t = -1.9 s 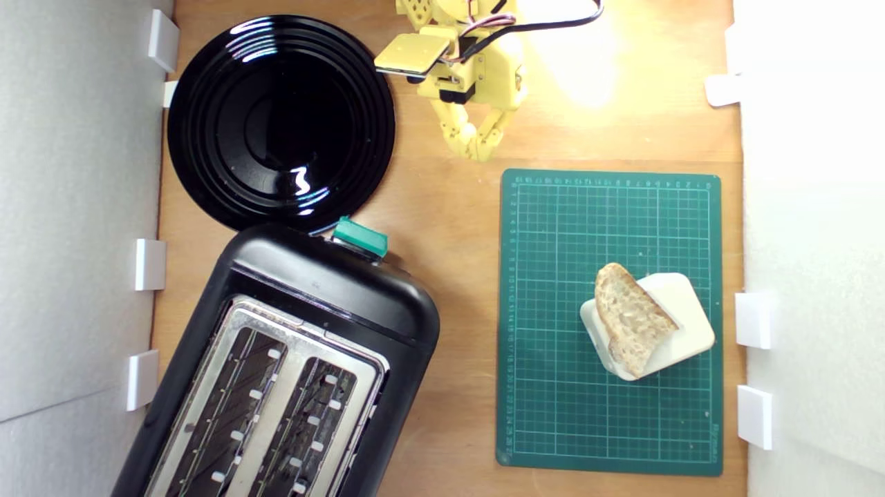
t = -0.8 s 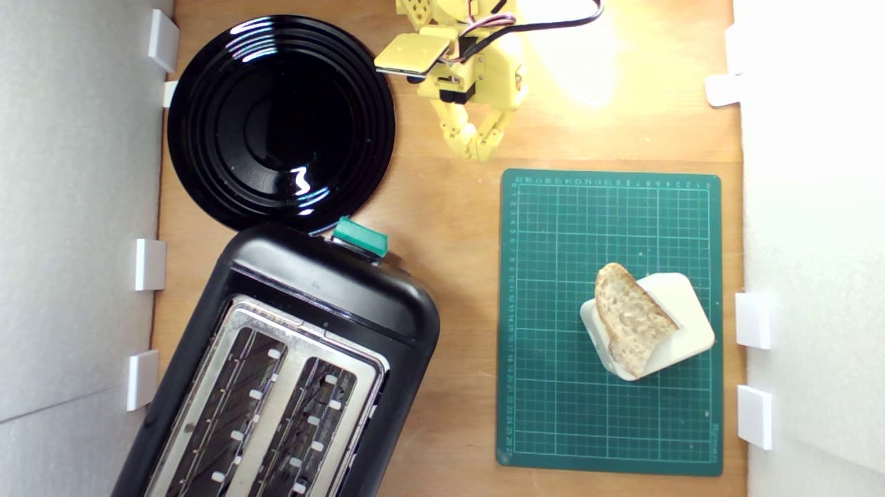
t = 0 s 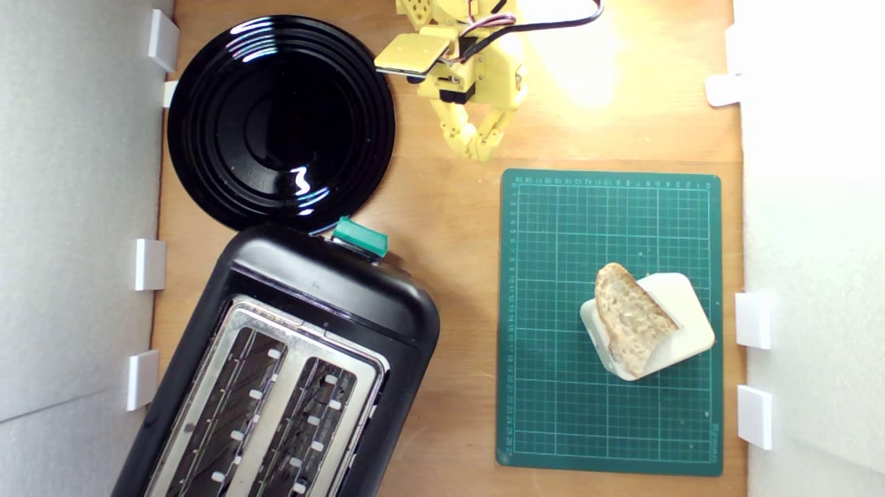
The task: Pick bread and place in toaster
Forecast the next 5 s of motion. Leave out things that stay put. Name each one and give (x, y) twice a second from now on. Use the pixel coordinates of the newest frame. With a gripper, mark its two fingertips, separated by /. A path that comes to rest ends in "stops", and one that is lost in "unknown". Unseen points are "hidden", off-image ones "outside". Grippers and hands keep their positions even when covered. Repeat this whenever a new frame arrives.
yellow robot gripper: (469, 156)/(477, 159) (469, 156)/(477, 159) (469, 156)/(477, 159) (469, 156)/(477, 159) (469, 156)/(477, 159) (469, 156)/(477, 159) (471, 173)/(480, 176) (490, 185)/(500, 188) (521, 195)/(532, 199) (532, 207)/(542, 211) (546, 217)/(557, 222)

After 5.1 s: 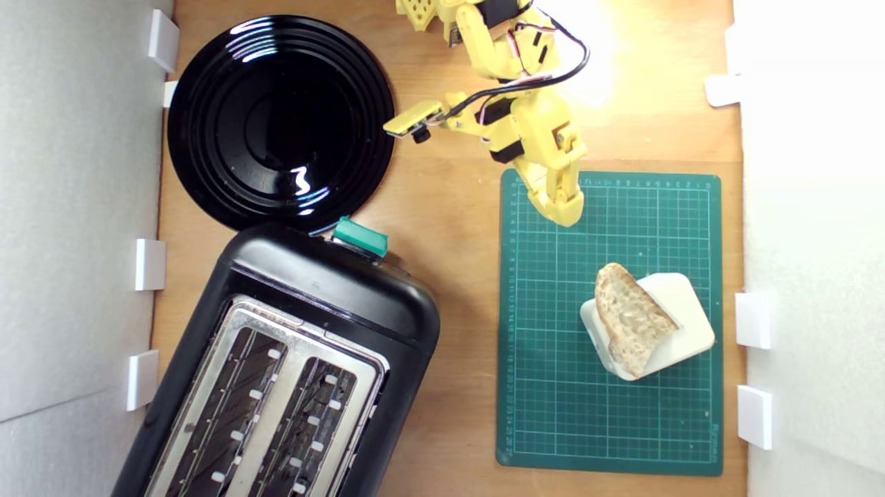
yellow robot gripper: (556, 218)/(567, 222) (555, 225)/(566, 230) (551, 240)/(565, 248) (552, 246)/(578, 259) (556, 253)/(592, 270) (570, 264)/(609, 280) (584, 275)/(625, 290) (594, 282)/(637, 298) (602, 289)/(644, 304) (604, 290)/(639, 304) (610, 294)/(632, 301)

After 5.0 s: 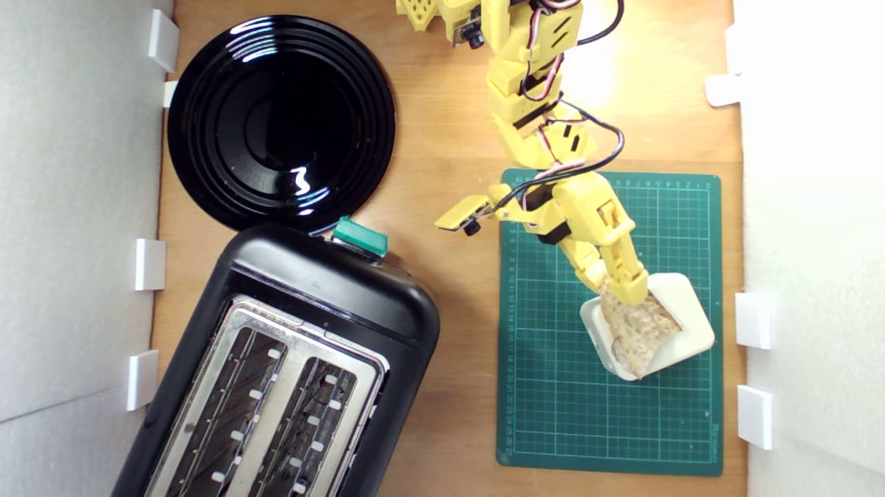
slice of bread: (636, 323) (638, 325) (644, 330) (665, 348) (642, 355) (584, 350) (494, 330) (405, 292) (302, 270) (252, 278) (236, 310)
yellow robot gripper: (610, 294)/(632, 301) (611, 294)/(632, 302) (615, 296)/(636, 305) (626, 305)/(655, 318) (588, 303)/(629, 298) (524, 286)/(578, 275) (447, 258)/(509, 256) (368, 225)/(433, 232) (279, 206)/(340, 225) (237, 215)/(294, 241) (220, 251)/(275, 275)

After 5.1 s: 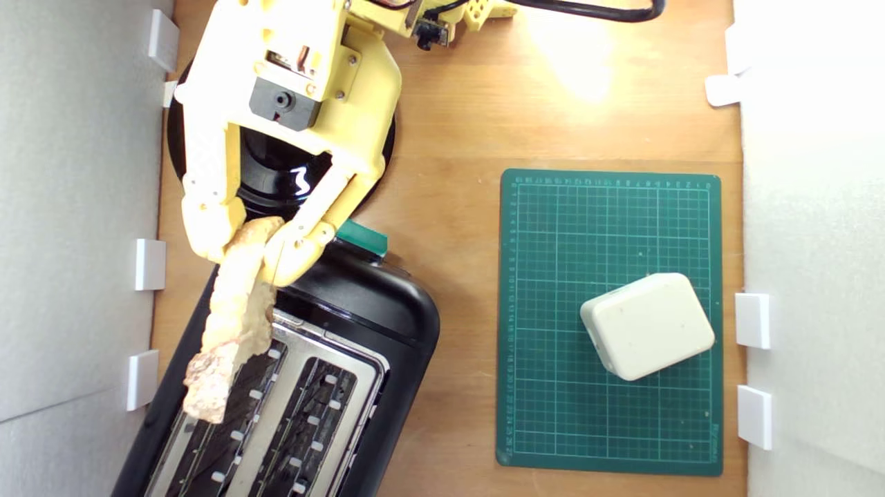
slice of bread: (234, 318) (233, 325) (232, 335) (231, 346) (231, 356) (230, 374) (234, 390) (243, 391) stops
yellow robot gripper: (217, 260)/(272, 283) (219, 275)/(270, 296) (218, 289)/(268, 308) (214, 302)/(265, 321) (213, 311)/(264, 331) (213, 331)/(261, 349) (206, 349)/(259, 370) (201, 349)/(269, 374) (237, 319)/(322, 345) (326, 258)/(413, 279) (439, 206)/(497, 212)

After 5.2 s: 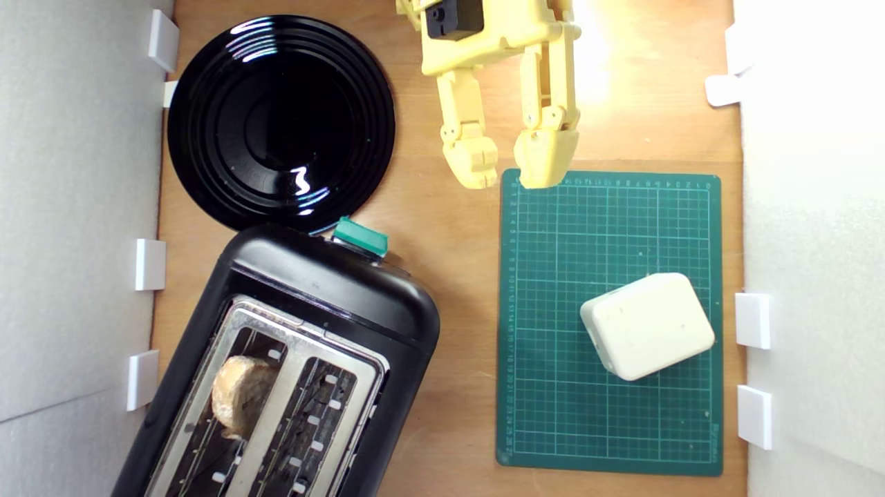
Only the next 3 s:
yellow robot gripper: (484, 185)/(531, 185) (485, 179)/(514, 182) (489, 178)/(501, 182) (488, 166)/(497, 170) stops

